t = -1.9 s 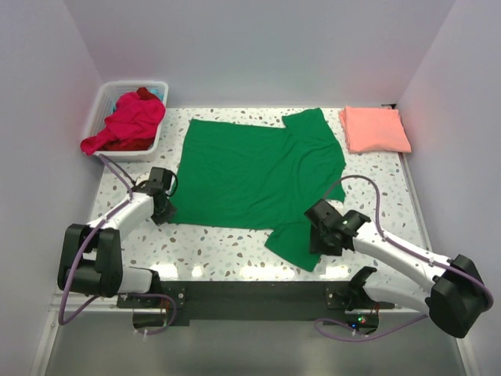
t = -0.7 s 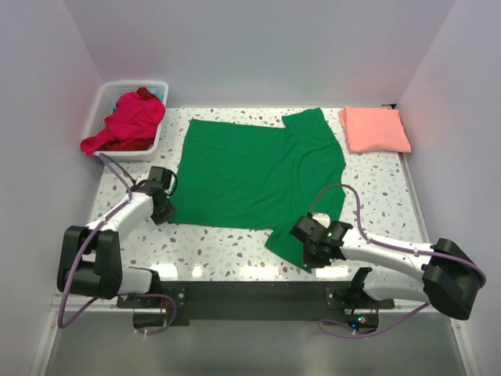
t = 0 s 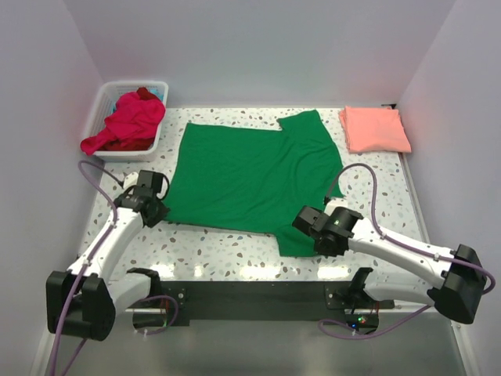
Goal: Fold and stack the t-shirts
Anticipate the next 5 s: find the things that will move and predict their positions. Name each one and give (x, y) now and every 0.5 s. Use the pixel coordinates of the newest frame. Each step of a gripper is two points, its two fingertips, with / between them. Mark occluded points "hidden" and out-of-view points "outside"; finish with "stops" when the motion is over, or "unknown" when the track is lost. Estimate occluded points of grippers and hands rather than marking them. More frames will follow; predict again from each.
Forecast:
green t-shirt: (261, 180) (258, 182) (258, 179) (258, 174) stops
robot's left gripper: (160, 218)/(160, 218) (156, 222)/(156, 222) (157, 222)/(157, 222) (162, 198)/(162, 198) (168, 180)/(168, 180) (172, 172)/(172, 172) (169, 172)/(180, 166) (166, 156)/(181, 148) (174, 188)/(188, 181) (167, 204)/(181, 196) (166, 208)/(179, 199)
robot's right gripper: (326, 250)/(326, 250) (332, 245)/(332, 245) (330, 230)/(330, 230) (335, 209)/(335, 209) (330, 188)/(330, 188) (329, 183)/(329, 183) (328, 178)/(334, 180) (323, 168)/(329, 170) (318, 173)/(323, 174) (303, 189)/(308, 190) (290, 200)/(297, 200)

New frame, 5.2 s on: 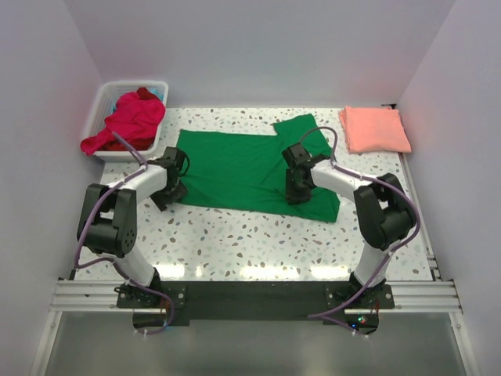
robot's left gripper: (164, 209)/(177, 200) (161, 215)/(173, 206) (158, 219)/(171, 210) (157, 219)/(171, 210) (157, 221)/(170, 213) (157, 221)/(171, 213) (157, 221)/(171, 213) (157, 221)/(171, 213) (157, 216)/(171, 208) (170, 199)/(185, 194) (171, 206)/(185, 200)
robot's right gripper: (289, 202)/(296, 202) (292, 202)/(292, 202) (286, 191)/(288, 191) (281, 192)/(289, 191) (279, 197)/(286, 196) (285, 199)/(285, 199) (283, 185)/(283, 185) (277, 179)/(284, 178) (286, 160)/(294, 160) (296, 195)/(303, 195) (305, 205)/(311, 206)

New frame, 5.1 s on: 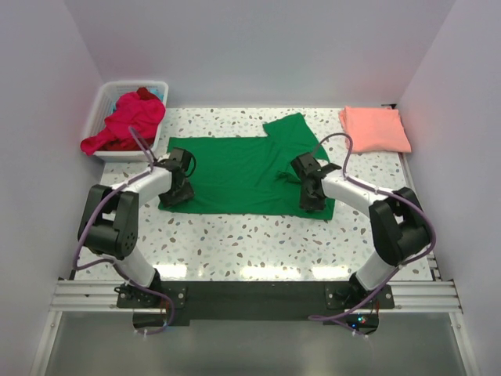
green t-shirt: (250, 172) (247, 173) (244, 179) (243, 180) (243, 180) (242, 179) (242, 179) (242, 179) (242, 179) (245, 182) (255, 189)
robot's left gripper: (171, 206)/(185, 200) (166, 214)/(180, 206) (159, 223)/(174, 215) (153, 218)/(169, 210) (164, 196)/(180, 189) (171, 188)/(187, 183) (172, 187)/(188, 182) (174, 188)/(189, 184) (175, 189)/(190, 185) (171, 189)/(187, 185) (168, 192)/(184, 188)
robot's right gripper: (307, 209)/(313, 210) (310, 214)/(315, 215) (316, 213)/(319, 214) (326, 205)/(329, 206) (302, 193)/(309, 194) (292, 183)/(297, 183) (288, 168)/(293, 168) (295, 177)/(302, 176) (299, 188)/(305, 188) (303, 195)/(310, 195) (315, 206)/(322, 207)

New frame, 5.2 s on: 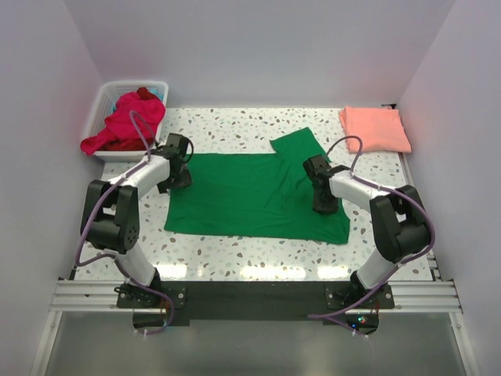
robot's left gripper: (167, 191)/(183, 187) (177, 167)/(192, 161) (182, 154)/(195, 149) (184, 156)/(190, 154) (185, 155)/(186, 155) stops
robot's right gripper: (322, 212)/(329, 213) (329, 216)/(335, 216) (320, 185)/(326, 186) (314, 170)/(321, 171) (319, 146)/(326, 148) (317, 135)/(324, 137) (315, 132)/(322, 134) (319, 132)/(319, 132) (324, 129)/(324, 129) (330, 118)/(330, 118) (337, 123)/(337, 123)

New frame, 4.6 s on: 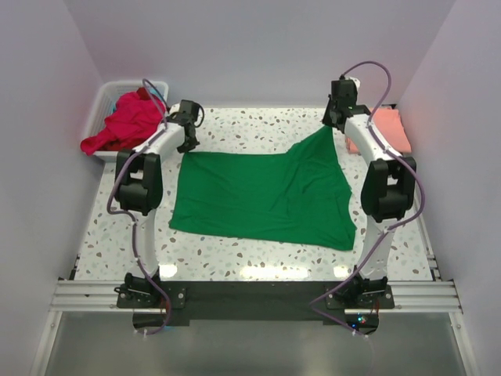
green t-shirt: (265, 193) (265, 193) (264, 204) (264, 208) stops
robot's left gripper: (186, 150)/(186, 150) (183, 155)/(183, 155) (180, 165)/(180, 165) (177, 172)/(177, 172) (177, 181)/(177, 181) (170, 193)/(181, 188) (164, 197)/(175, 191) (165, 199)/(175, 193) (173, 193)/(183, 188) stops
robot's right gripper: (331, 121)/(331, 121) (340, 124)/(340, 124) (345, 157)/(345, 157) (349, 173)/(349, 173) (350, 186)/(350, 186) (349, 191)/(349, 191) (348, 200)/(352, 202) (340, 205)/(344, 207) (311, 188)/(317, 189) (297, 192)/(303, 193) (300, 197)/(300, 197)

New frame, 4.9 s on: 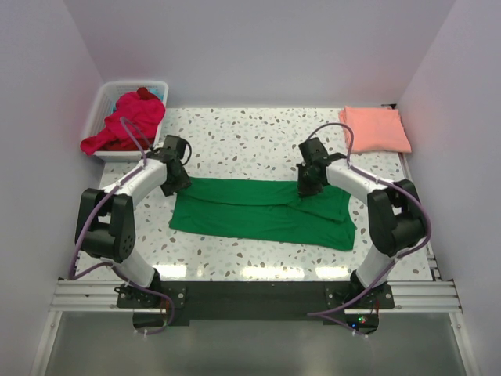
green t-shirt: (264, 211) (264, 212) (264, 212) (264, 212) (264, 212) (264, 212) (264, 213) (264, 211) (264, 205) (263, 194) (262, 186)
robot's left gripper: (174, 193)/(184, 188) (174, 193)/(185, 188) (175, 193)/(185, 188) (176, 189)/(186, 185) (178, 188)/(188, 184) (197, 177)/(210, 175) (189, 198)/(203, 197) (185, 211)/(199, 208) (177, 224)/(192, 220) (173, 229)/(189, 225) (174, 230)/(190, 226)
robot's right gripper: (300, 196)/(300, 196) (302, 218)/(302, 218) (304, 216)/(314, 215) (310, 209)/(313, 209) (316, 226)/(319, 227) (312, 202)/(324, 205) (321, 213)/(333, 218) (320, 212)/(332, 218) (317, 195)/(329, 200) (310, 172)/(321, 175) (302, 152)/(312, 155)

